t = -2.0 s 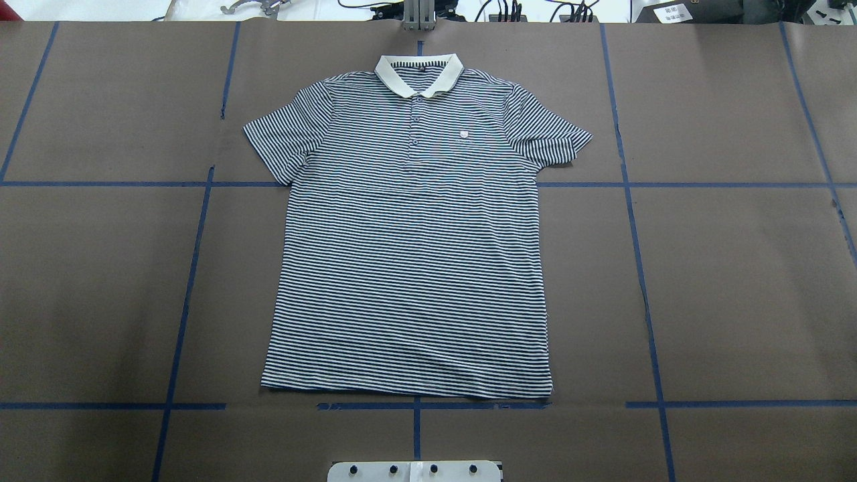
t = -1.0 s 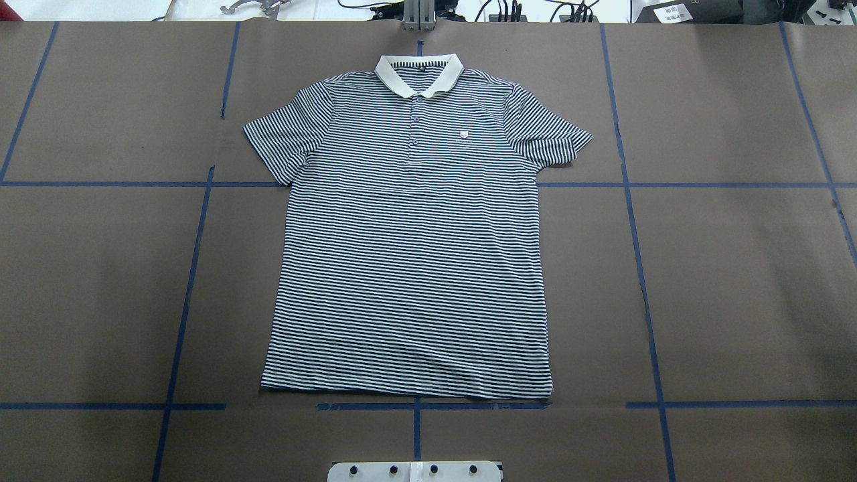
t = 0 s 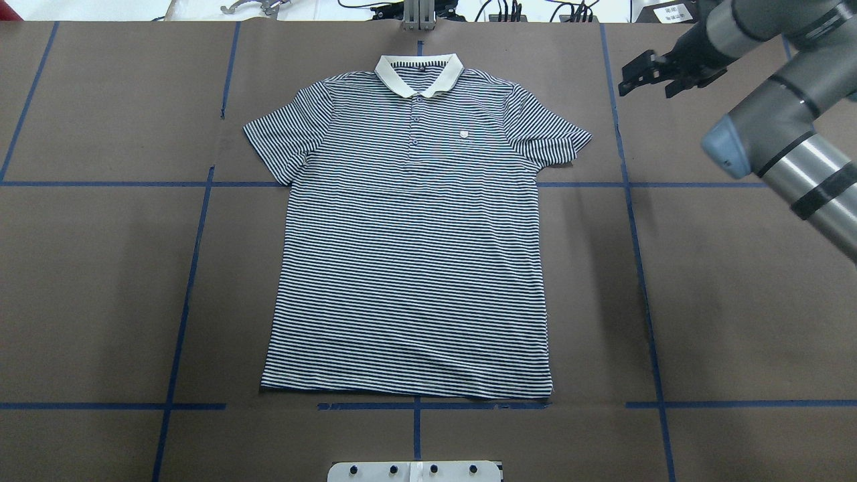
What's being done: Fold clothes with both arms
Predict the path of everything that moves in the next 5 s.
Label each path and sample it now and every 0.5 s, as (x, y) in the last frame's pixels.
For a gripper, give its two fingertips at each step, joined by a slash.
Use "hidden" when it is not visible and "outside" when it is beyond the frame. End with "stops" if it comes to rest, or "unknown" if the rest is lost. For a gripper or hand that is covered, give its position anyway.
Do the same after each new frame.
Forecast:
robot's left gripper: outside outside outside outside outside outside outside outside outside outside/(7, 65) (79, 76)/(128, 72)
robot's right gripper: (623, 94)/(665, 95) (559, 138)/(601, 138) (564, 143)/(605, 140) (566, 140)/(605, 136) (569, 136)/(592, 134) (576, 130)/(578, 129) (553, 120)/(555, 120) (486, 114)/(488, 114) (455, 103)/(463, 102) (438, 99)/(482, 94) (484, 117)/(534, 113)

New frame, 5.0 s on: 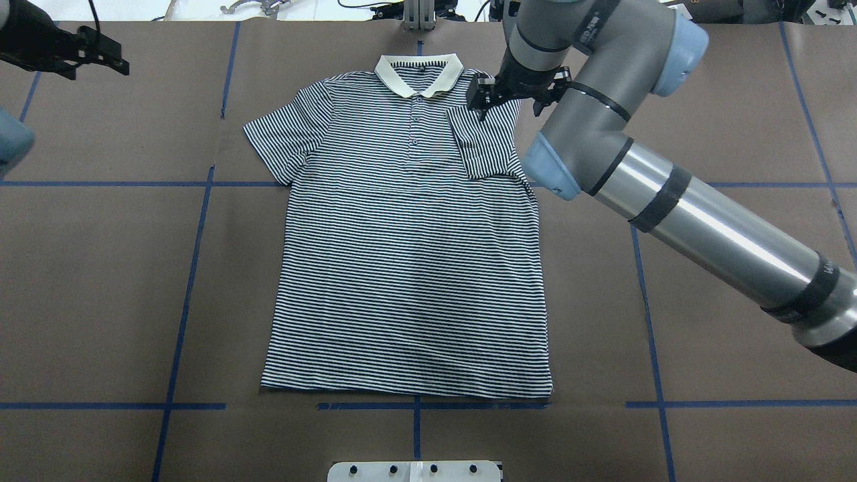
robot's left gripper: (81, 77)/(131, 73) (197, 116)/(239, 104) (239, 125)/(279, 114) (240, 125)/(278, 117) (246, 123)/(272, 118) (264, 117)/(265, 117) (298, 101)/(299, 101) (353, 97)/(354, 97) (365, 104)/(374, 98) (353, 115)/(392, 95) (274, 132)/(322, 123)
robot's right gripper: (486, 117)/(536, 113) (530, 123)/(578, 118) (529, 123)/(578, 121) (525, 122)/(573, 121) (524, 124)/(572, 123) (525, 125)/(573, 123) (525, 127)/(573, 125) (528, 132)/(576, 129) (528, 133)/(576, 129) (521, 144)/(569, 141) (501, 211)/(551, 217)

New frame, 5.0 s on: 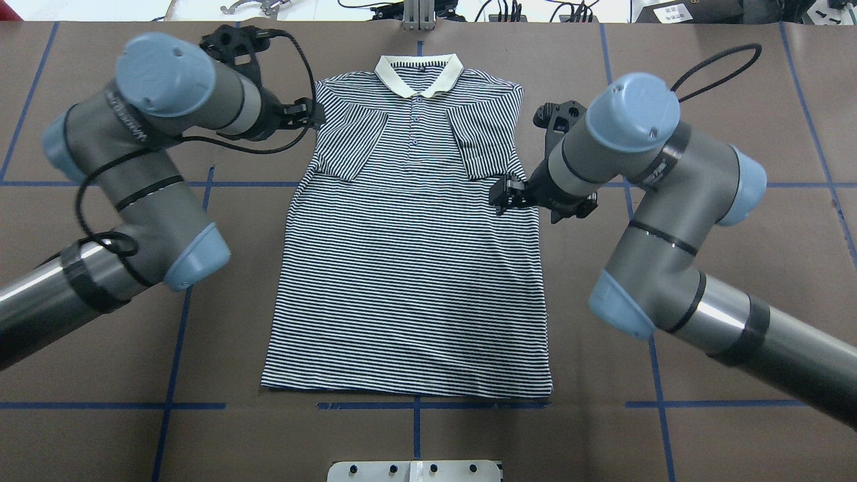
robot's left gripper: (272, 133)/(320, 124) (225, 142)/(277, 139) (228, 142)/(280, 138) (230, 143)/(282, 139) (231, 143)/(283, 138) (231, 141)/(283, 137) (231, 141)/(283, 136) (232, 140)/(284, 135) (234, 141)/(286, 136) (236, 211)/(285, 193) (259, 331)/(307, 305)
robot's right gripper: (501, 213)/(551, 219) (498, 311)/(550, 321) (513, 349)/(564, 358) (514, 367)/(565, 375) (515, 376)/(563, 382) (519, 382)/(562, 387) (524, 386)/(561, 391) (532, 389)/(550, 391) (537, 384)/(539, 384) (531, 371)/(533, 371) (524, 365)/(526, 365)

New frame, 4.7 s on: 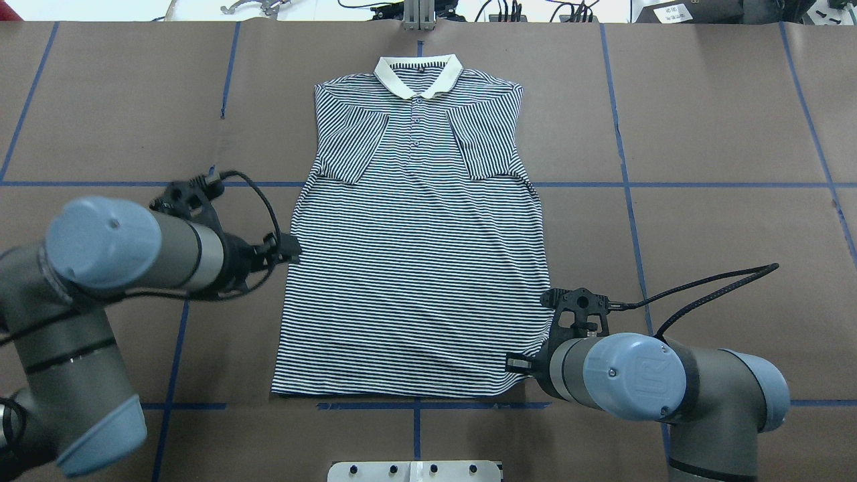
striped polo shirt: (418, 241) (418, 241) (418, 241) (418, 241) (418, 241) (418, 241) (418, 241) (420, 241) (421, 285) (421, 295) (418, 252)
robot's left gripper: (247, 275)/(295, 252) (263, 360)/(311, 333) (266, 390)/(312, 363) (265, 390)/(309, 364) (263, 389)/(306, 365) (265, 387)/(301, 367) (284, 377)/(285, 376) (293, 375)/(294, 375) (290, 424)/(291, 424) (288, 447)/(289, 446) (277, 349)/(278, 348)
robot's right gripper: (529, 366)/(530, 367) (522, 364)/(524, 365) (521, 364)/(523, 364) (521, 364)/(523, 365) (521, 364)/(523, 365) (522, 364)/(523, 364) (523, 363)/(525, 363) (531, 364)/(533, 364) (565, 403)/(567, 403) (577, 413)/(578, 413) (574, 298)/(575, 298)

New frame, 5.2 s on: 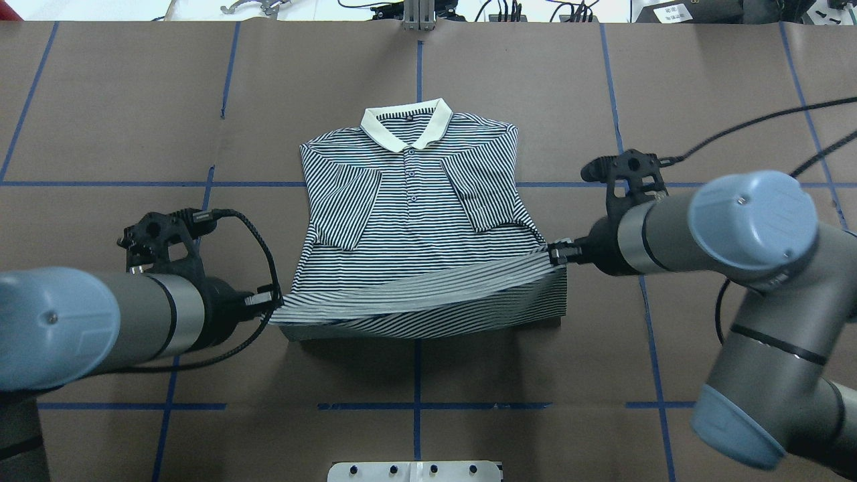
striped polo shirt: (416, 230) (412, 214) (411, 202) (409, 195) stops
robot's left gripper: (268, 306)/(269, 306) (261, 199)/(262, 199) (258, 145)/(259, 145) (268, 131)/(269, 130) (279, 127)/(280, 127) (279, 128)/(280, 128) (282, 127)/(283, 126) (268, 133)/(299, 117) (268, 139)/(308, 118) (279, 145)/(320, 124) (279, 146)/(320, 124)
robot's right gripper: (561, 255)/(562, 255) (540, 165)/(541, 165) (527, 132)/(528, 131) (516, 124)/(518, 124) (518, 116)/(520, 116) (517, 113)/(518, 112) (510, 113)/(511, 113) (502, 120)/(525, 116) (510, 164)/(553, 159) (515, 219)/(558, 217) (514, 232)/(549, 230)

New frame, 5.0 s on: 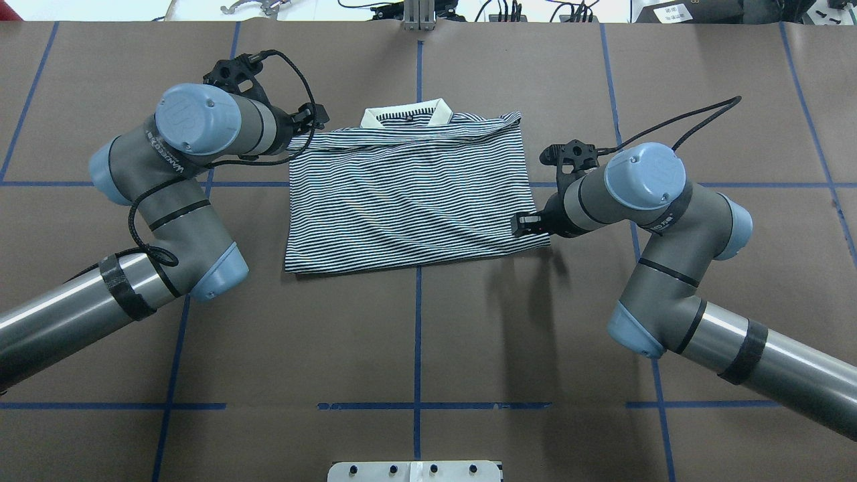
striped polo shirt: (412, 191) (412, 191) (438, 210) (489, 282) (510, 333) (510, 333) (510, 333) (510, 333) (510, 333) (504, 329) (466, 307)
robot's left gripper: (279, 146)/(320, 125) (278, 147)/(320, 126) (280, 149)/(321, 128) (282, 147)/(323, 126) (288, 150)/(330, 129) (306, 239)/(353, 216) (337, 331)/(383, 306) (341, 321)/(382, 298) (347, 307)/(370, 294) (356, 293)/(357, 292) (324, 235)/(325, 234)
robot's right gripper: (514, 232)/(548, 231) (535, 233)/(536, 233) (562, 271)/(563, 271) (587, 396)/(587, 395) (575, 467)/(589, 465) (543, 360)/(590, 361) (549, 300)/(598, 306) (547, 293)/(595, 299) stops

